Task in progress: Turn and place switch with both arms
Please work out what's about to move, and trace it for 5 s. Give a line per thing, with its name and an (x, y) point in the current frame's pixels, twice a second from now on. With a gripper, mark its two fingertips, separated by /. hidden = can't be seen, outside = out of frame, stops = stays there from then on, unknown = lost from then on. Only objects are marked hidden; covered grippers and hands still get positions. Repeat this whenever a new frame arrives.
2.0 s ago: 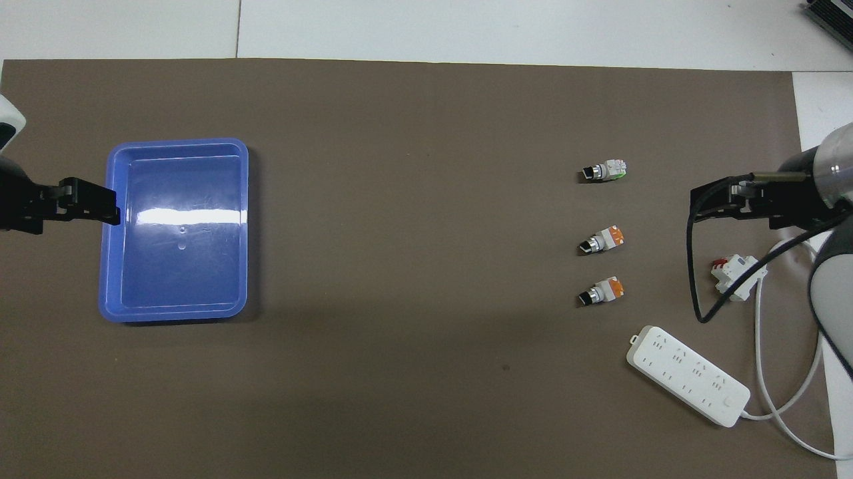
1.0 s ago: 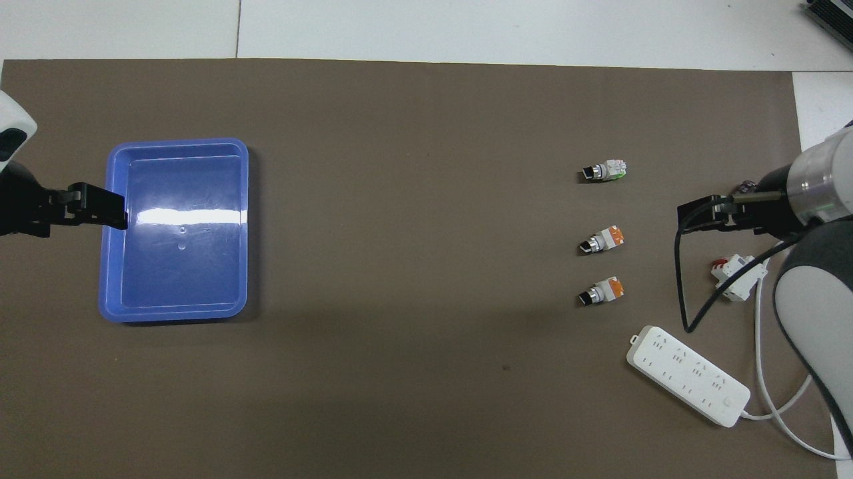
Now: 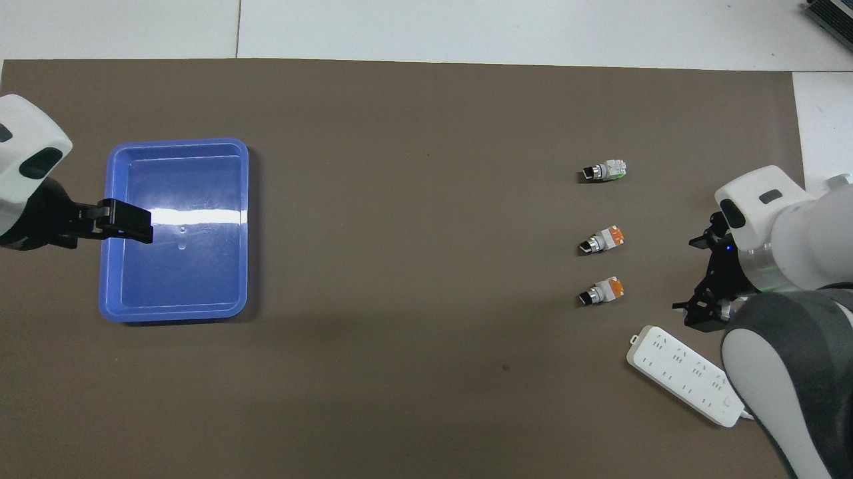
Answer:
orange and white rotary switch with black knob: (601, 291) (601, 291) (601, 291) (601, 291) (601, 291) (601, 291) (596, 290) (576, 291) (545, 294) (491, 310) (428, 331)
robot's left gripper: (147, 234)/(75, 239) (157, 236)/(86, 240) (166, 241)/(97, 245) (169, 241)/(101, 246) (171, 242)/(103, 247) (179, 250)/(113, 256) (213, 257)/(153, 263) (241, 269)/(184, 274) (298, 290)/(251, 301) (346, 299)/(314, 319) (365, 317)/(341, 339)
robot's right gripper: (696, 247)/(680, 305) (656, 248)/(664, 305) (617, 261)/(638, 308) (605, 264)/(629, 306) (598, 266)/(619, 306) (596, 274)/(613, 306) (596, 278)/(604, 297) (580, 279)/(587, 300) (535, 280)/(542, 304) (472, 301)/(477, 327) (420, 315)/(424, 342)

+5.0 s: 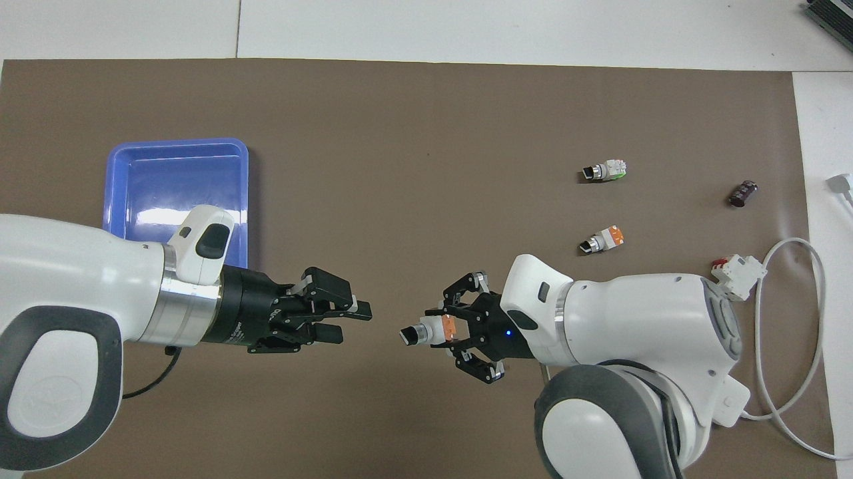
orange and white rotary switch with black knob: (429, 331) (405, 334) (407, 331) (408, 330) (409, 329) stops
robot's left gripper: (366, 316)/(341, 338) (371, 336)/(350, 355) (371, 313)/(353, 333) (395, 311)/(378, 329) (394, 313)/(380, 329) (390, 318)/(376, 333) (392, 322)/(379, 335) (394, 325)/(384, 334) (392, 325)/(387, 329) (393, 326)/(388, 327) (396, 333)/(391, 332)

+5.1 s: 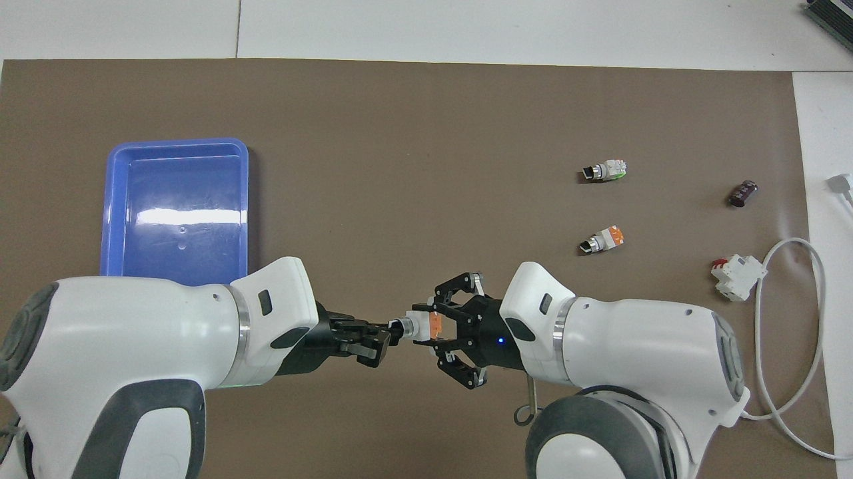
orange and white rotary switch with black knob: (414, 326) (410, 325) (402, 324) (392, 320) (342, 305) (217, 275) (175, 280) (163, 271) (169, 266) stops
robot's left gripper: (396, 334)/(390, 332) (389, 332)/(384, 328) (382, 336)/(377, 332) (372, 333)/(367, 328) (327, 311)/(322, 307) (195, 285)/(189, 284) (138, 294)/(132, 293) (154, 271)/(148, 271) (146, 259)/(114, 256) (117, 230)/(71, 224) (112, 230)/(54, 221)
robot's right gripper: (416, 309)/(417, 337) (412, 306)/(413, 335) (406, 311)/(407, 340) (415, 283)/(413, 331) (454, 238)/(448, 305) (555, 190)/(546, 256) (625, 186)/(610, 250) (650, 177)/(613, 233) (700, 145)/(644, 187) (722, 148)/(657, 159) (756, 212)/(687, 209)

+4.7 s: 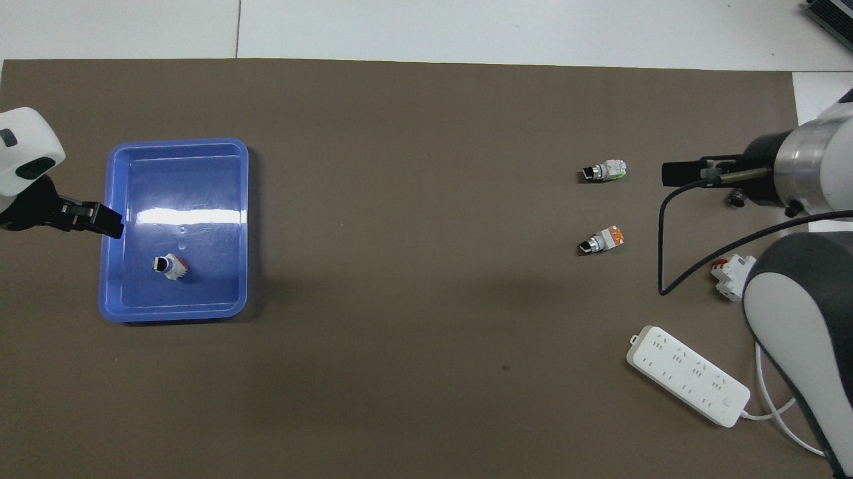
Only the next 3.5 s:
robot's left gripper: (117, 230)/(69, 224) (111, 231)/(44, 220) (115, 231)/(48, 219) stops
robot's right gripper: (732, 170)/(667, 173) (766, 221)/(696, 216) (776, 234)/(704, 227) stops

